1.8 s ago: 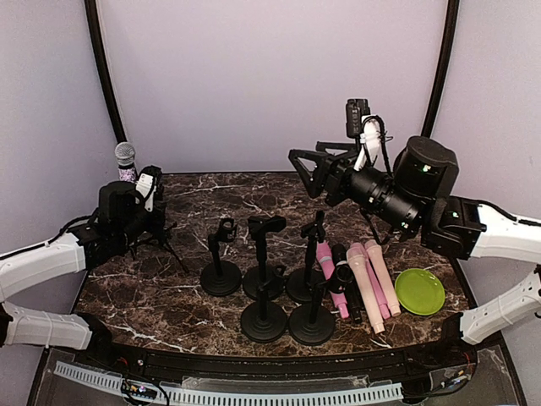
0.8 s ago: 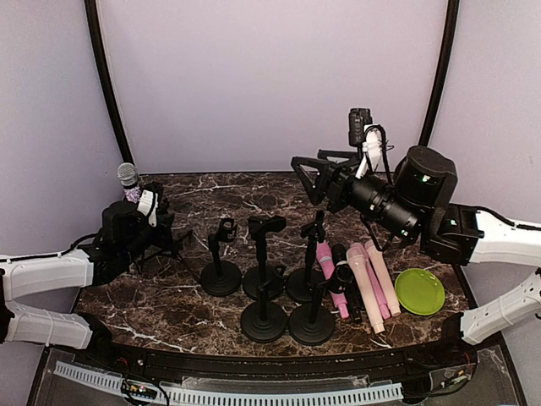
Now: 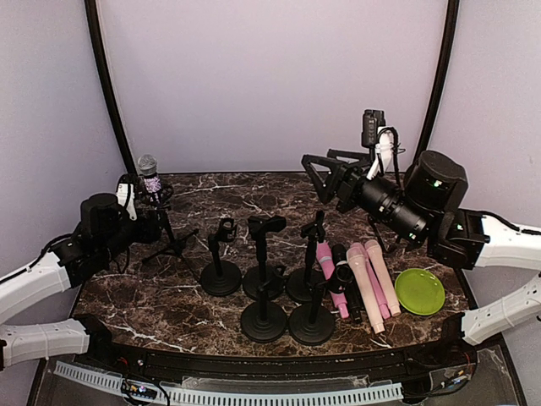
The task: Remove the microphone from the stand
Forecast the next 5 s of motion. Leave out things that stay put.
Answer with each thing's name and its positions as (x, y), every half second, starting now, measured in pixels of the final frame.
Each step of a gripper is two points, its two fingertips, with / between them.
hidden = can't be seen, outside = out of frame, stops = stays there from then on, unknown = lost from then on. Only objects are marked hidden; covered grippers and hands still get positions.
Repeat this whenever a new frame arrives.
glittery purple microphone: (154, 192) (154, 192) (154, 192) (155, 191) (156, 186) (156, 182) (156, 189) (161, 199) (166, 205) stops
black tripod microphone stand: (167, 230) (167, 230) (167, 230) (167, 229) (167, 227) (167, 225) (166, 231) (168, 240) (171, 244) stops
robot's left gripper: (142, 211)/(164, 212) (126, 173)/(156, 171) (130, 170)/(157, 167) (145, 170)/(161, 169) (145, 163)/(159, 164) (145, 158)/(159, 158) (143, 166)/(156, 168) (150, 179)/(162, 180) (157, 182)/(168, 183) stops
robot's right gripper: (304, 159)/(328, 153) (303, 160)/(327, 154) (290, 172)/(318, 163) (287, 176)/(315, 167) (282, 181)/(311, 171) (263, 161)/(294, 154) (186, 182)/(216, 171) (157, 214)/(179, 204) (159, 220)/(176, 215) (163, 220)/(176, 216) (163, 221)/(176, 218)

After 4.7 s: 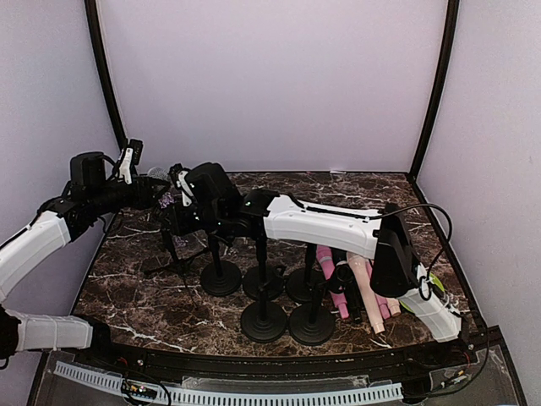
glittery purple microphone: (169, 207) (169, 208) (169, 208) (169, 208) (169, 208) (168, 202) (164, 189) (154, 166) (142, 151) (145, 154) (164, 168)
robot's left gripper: (158, 183)/(169, 185) (157, 183)/(169, 185) (157, 183)/(169, 185) (157, 183)/(169, 185) (157, 183)/(169, 185) (158, 181)/(169, 184) (155, 164)/(167, 167) (144, 141)/(157, 144) (127, 123)/(141, 126) (122, 115)/(133, 116) (150, 129)/(151, 127)
robot's right gripper: (163, 220)/(176, 216) (163, 222)/(176, 218) (164, 225)/(181, 220) (164, 226)/(183, 221) (164, 227)/(183, 224) (165, 227)/(183, 226) (166, 227)/(184, 225) (167, 226)/(186, 225) (167, 227)/(187, 224) (154, 194)/(183, 186) (159, 164)/(188, 149)

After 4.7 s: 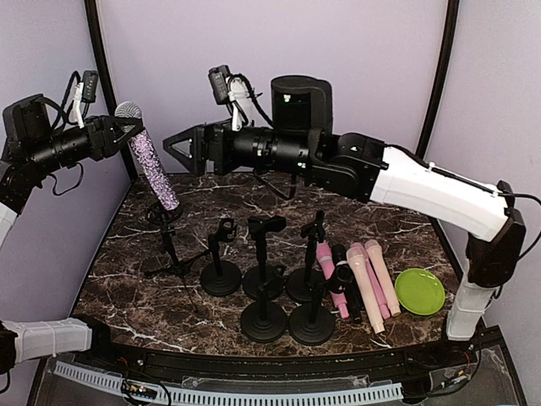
glittery purple microphone: (149, 156) (172, 175) (180, 184) (267, 184) (356, 184) (360, 226) (337, 265) (314, 266) (304, 264) stops
robot's left gripper: (133, 122)/(141, 123) (157, 132)/(154, 131) (168, 140)/(164, 138) (150, 127)/(161, 126) (106, 149)/(131, 147) (91, 174)/(118, 175) (90, 178)/(117, 179) (93, 178)/(120, 179) (112, 182)/(137, 179) (96, 199)/(118, 189) (104, 223)/(129, 219)
robot's right gripper: (165, 147)/(197, 138) (153, 191)/(180, 173) (160, 192)/(173, 184) (211, 161)/(228, 156) (363, 140)/(378, 142) (351, 247)/(362, 249) (320, 265)/(331, 267) (315, 259)/(333, 262) (337, 222)/(364, 228) (400, 200)/(425, 211) (423, 216)/(450, 226)

